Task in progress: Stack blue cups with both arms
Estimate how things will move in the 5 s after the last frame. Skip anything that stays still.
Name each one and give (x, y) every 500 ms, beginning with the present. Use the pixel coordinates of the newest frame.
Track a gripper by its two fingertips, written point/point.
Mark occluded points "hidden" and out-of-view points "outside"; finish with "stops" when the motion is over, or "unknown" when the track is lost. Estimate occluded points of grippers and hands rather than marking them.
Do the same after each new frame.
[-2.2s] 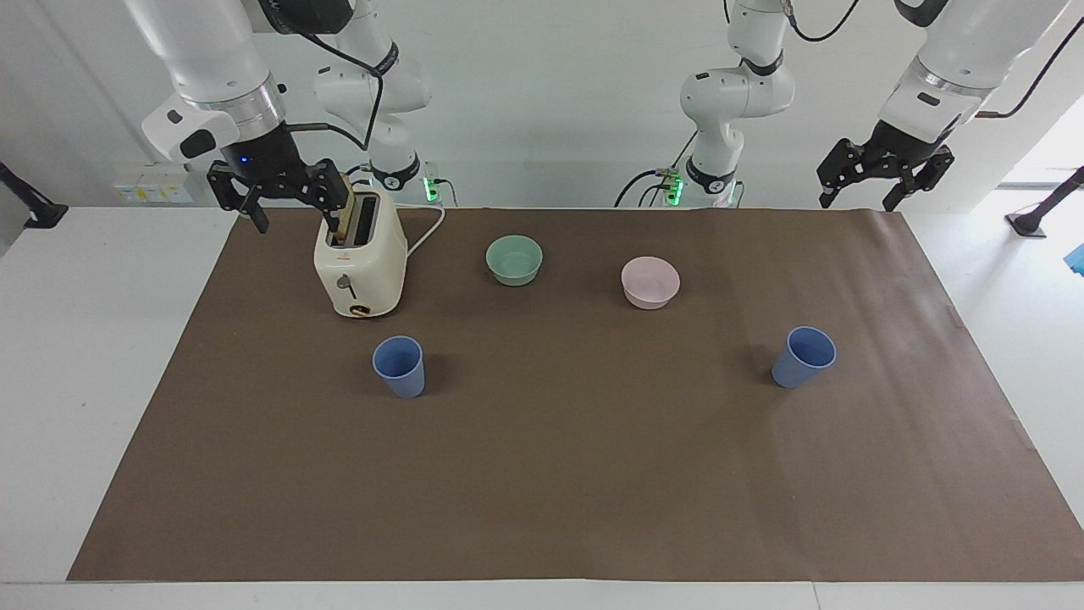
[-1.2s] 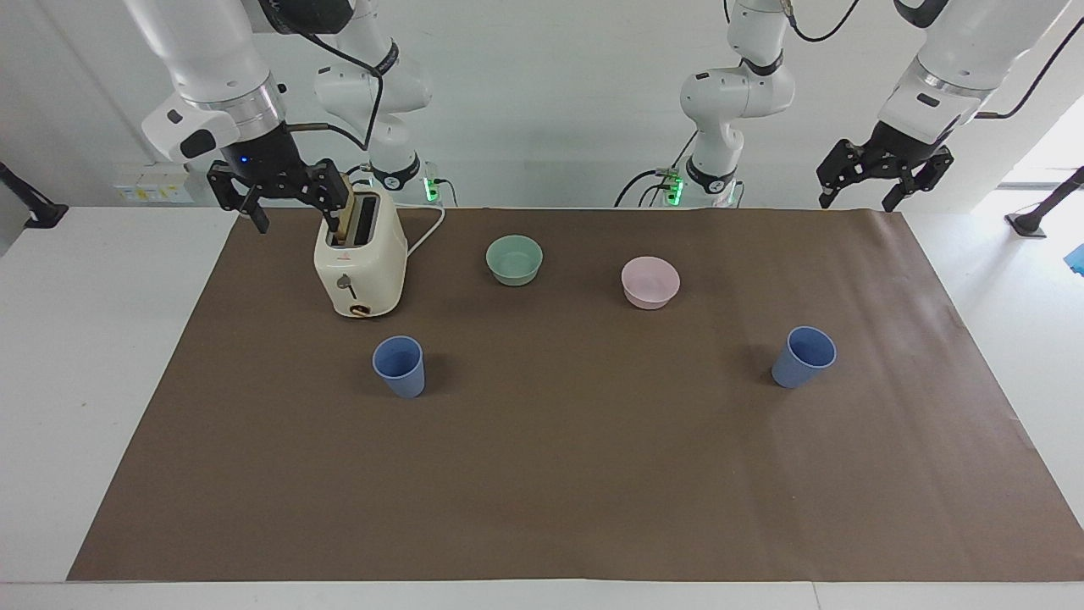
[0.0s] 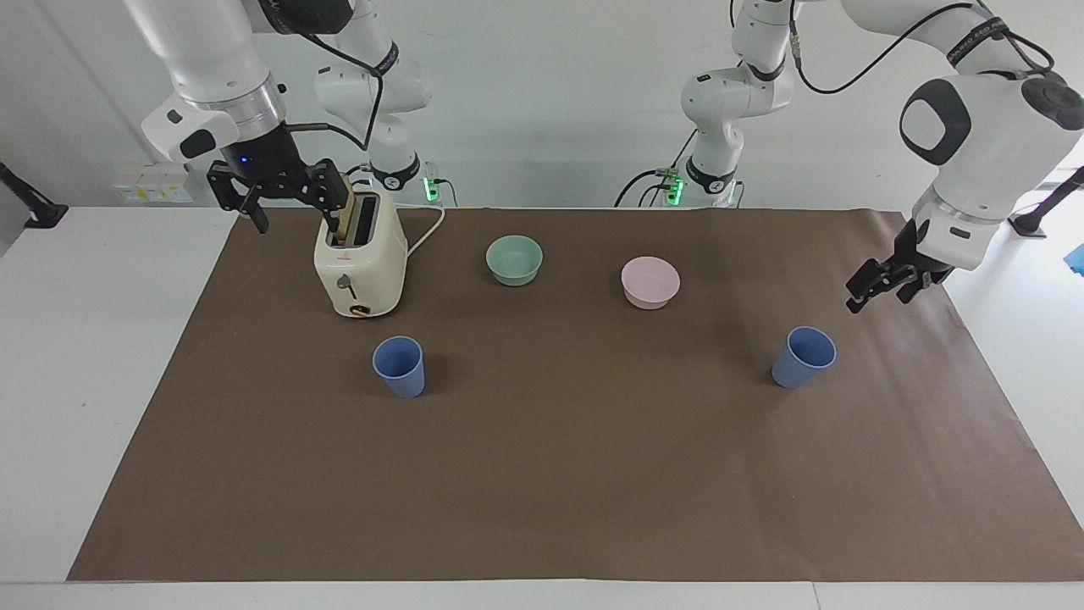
blue cup: (805, 358) (805, 358) (805, 358) (804, 358) (806, 355) (773, 344) (676, 341) (623, 352) (600, 351) stops
robot's left gripper: (856, 310)/(903, 300) (834, 354)/(873, 340) (814, 358)/(851, 344) (816, 358)/(842, 348) (830, 356)/(831, 355) (808, 337)/(809, 337) (685, 327)/(686, 327) (641, 346)/(642, 345) (618, 345)/(619, 344) (617, 348)/(620, 347) (611, 353)/(637, 344)

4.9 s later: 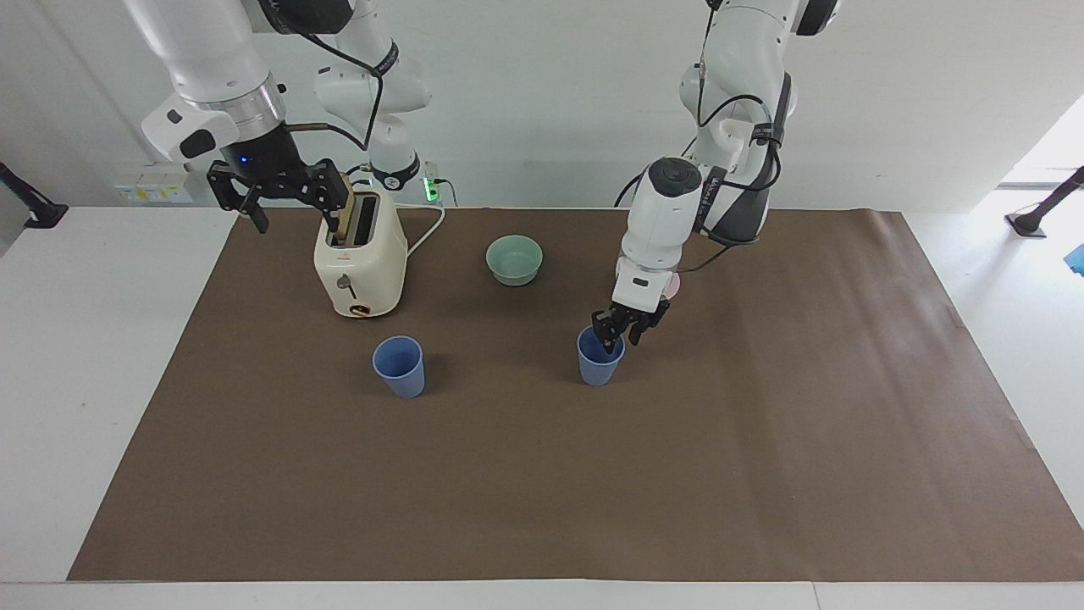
blue cup: (400, 366) (400, 366) (400, 366) (400, 366) (400, 366) (400, 366) (400, 366) (400, 366) (401, 366) (425, 352) (499, 319)
robot's left gripper: (610, 352)/(633, 345) (664, 335)/(707, 319) (749, 283)/(801, 276) (807, 236)/(865, 237) (816, 208)/(877, 209) (818, 208)/(878, 209) (823, 203)/(883, 206) stops
robot's right gripper: (267, 228)/(332, 228) (267, 228)/(332, 228) (270, 239)/(335, 238) (291, 280)/(352, 277) (311, 316)/(367, 308) (325, 347)/(378, 339) (341, 368)/(392, 360) (354, 370)/(385, 365) (376, 369)/(380, 368) (385, 352)/(388, 352) (478, 311)/(482, 311)

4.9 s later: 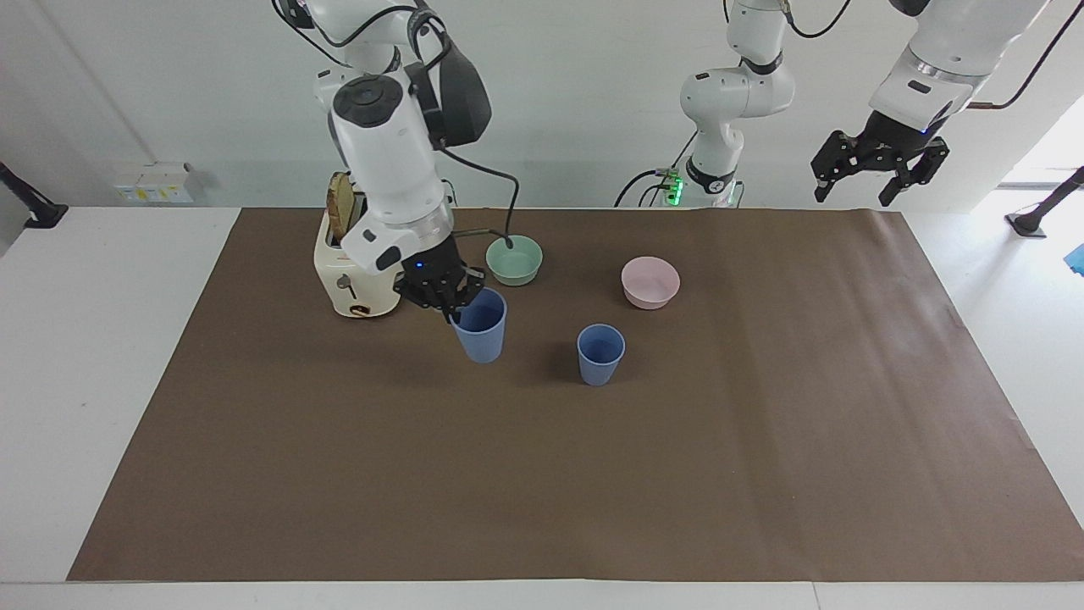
blue cup: (479, 325) (556, 300) (603, 327) (603, 329) (601, 325) (601, 325) (601, 326) (601, 333) (598, 337) (599, 347) (603, 347)
robot's right gripper: (450, 320)/(453, 320) (530, 293)/(533, 293) (576, 323)/(579, 323) (576, 329)/(579, 329) (575, 320)/(578, 320) (575, 320)/(578, 319) (574, 320)/(577, 320) (574, 325)/(577, 325) (573, 329)/(577, 329) (560, 329)/(588, 328) (508, 333)/(561, 333)

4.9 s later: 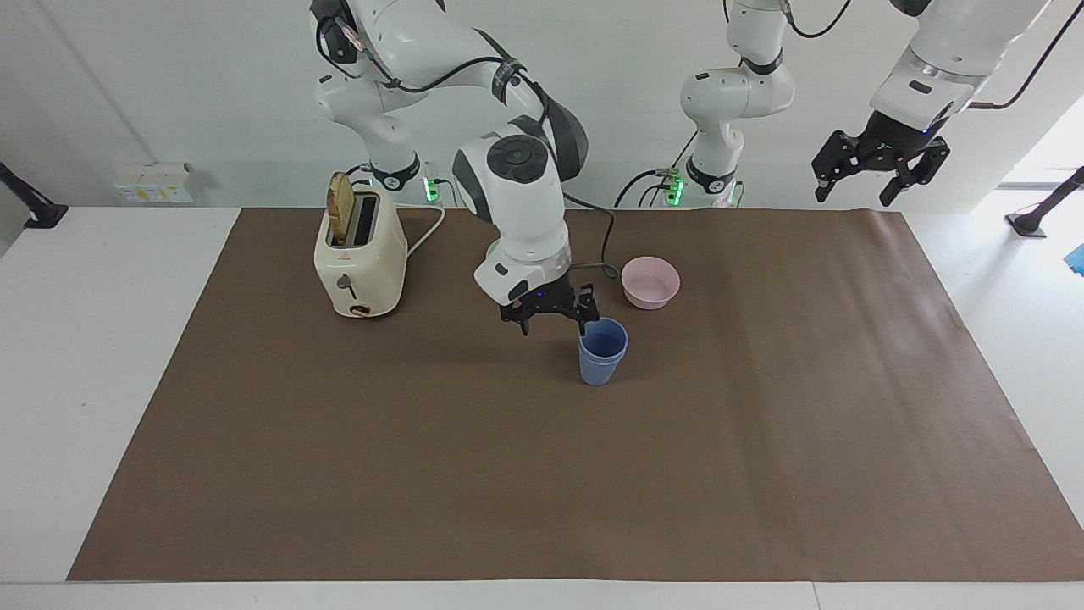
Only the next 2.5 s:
robot's right gripper: (528, 332)/(578, 333) (421, 334)/(478, 334) (308, 303)/(371, 303) (236, 254)/(302, 257) (209, 230)/(275, 234) (215, 232)/(282, 235)

